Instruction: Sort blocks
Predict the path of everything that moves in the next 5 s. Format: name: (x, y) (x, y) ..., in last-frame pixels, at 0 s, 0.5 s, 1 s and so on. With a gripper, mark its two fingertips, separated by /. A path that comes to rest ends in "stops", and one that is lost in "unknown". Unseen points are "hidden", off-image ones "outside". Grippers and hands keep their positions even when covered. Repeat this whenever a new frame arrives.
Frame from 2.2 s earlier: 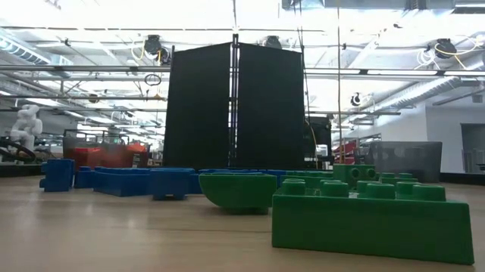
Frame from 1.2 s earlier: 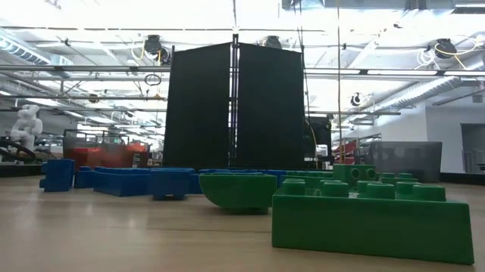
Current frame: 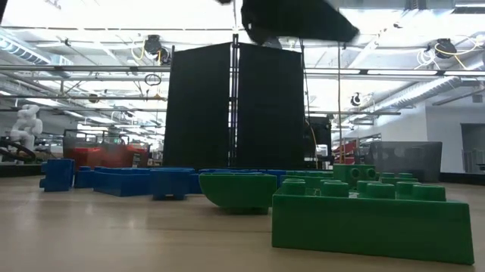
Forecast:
green rectangular brick: (371, 222) (371, 222) (371, 222) (371, 222) (380, 225) (337, 12) hidden hidden hidden hidden hidden
robot's left gripper: (360, 4)/outside (403, 58)/(472, 2) (380, 111)/(434, 90) (331, 220)/(359, 261) (316, 242)/(324, 267) (344, 8)/outside outside outside outside outside outside

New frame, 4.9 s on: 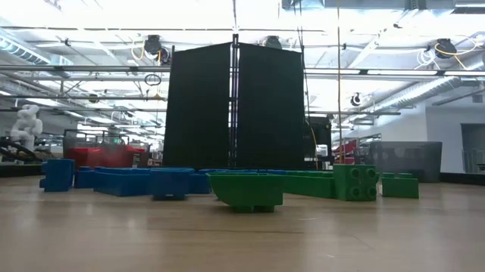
green curved brick: (246, 192) (246, 192) (246, 192) (246, 192) (246, 192) (246, 192) (246, 192) (246, 192) (261, 173) (293, 93) (315, 2)
robot's left gripper: outside outside outside outside (293, 14)/outside (276, 31)/outside (268, 132)/(274, 129) (252, 159)/(269, 166) (237, 183)/(241, 188) (306, 55)/(322, 45) outside

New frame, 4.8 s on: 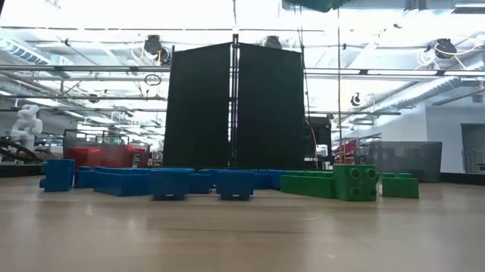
robot's left gripper: outside outside outside outside outside (250, 15)/(260, 7) outside (322, 13)/outside (344, 75)/(351, 64) (336, 132)/(333, 134) (309, 155)/(297, 158)

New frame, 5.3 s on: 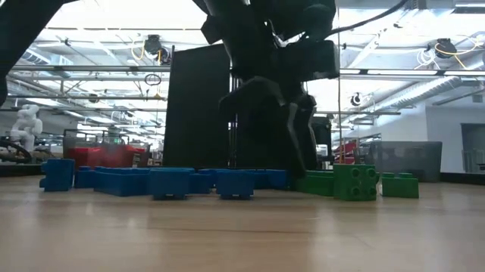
long green brick: (320, 184) (322, 184) (328, 184) (327, 184) (318, 183) (312, 157) (308, 51) hidden hidden hidden hidden
small green brick: (399, 186) (400, 186) (402, 186) (403, 186) (409, 187) stops
robot's left gripper: (316, 149)/(304, 155) (315, 148)/(306, 156) (325, 145)/(312, 151) (322, 171)/(309, 179) (301, 183)/(291, 187) (293, 151)/(289, 151) (302, 20)/(306, 9) outside outside outside outside

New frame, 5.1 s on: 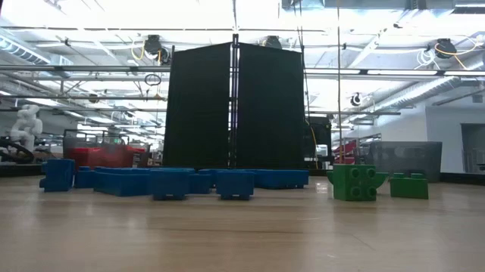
robot's left gripper: outside outside outside outside outside outside outside (293, 9)/outside (324, 108)/(356, 89) (324, 125)/(357, 113) (325, 152)/(359, 145)

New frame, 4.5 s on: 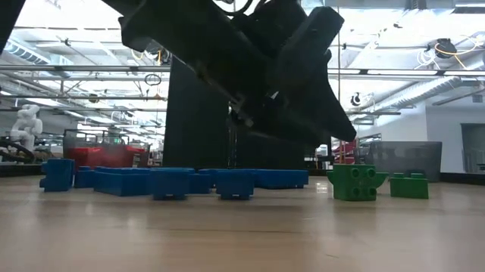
green square four-stud brick: (355, 182) (354, 186) (353, 186) (353, 186) (346, 183) (326, 179) (322, 177) (341, 125) (358, 54) (355, 25) (355, 25)
robot's left gripper: (324, 125)/(357, 113) (325, 152)/(359, 145) (341, 135)/(372, 122) (334, 143)/(367, 131) (331, 160)/(364, 150) (316, 171)/(343, 164) (318, 171)/(333, 168) (334, 146)/(350, 137) (345, 38)/(361, 14) (345, 17)/outside (345, 17)/outside
robot's right gripper: outside outside outside outside outside outside outside outside outside outside outside/(357, 21)

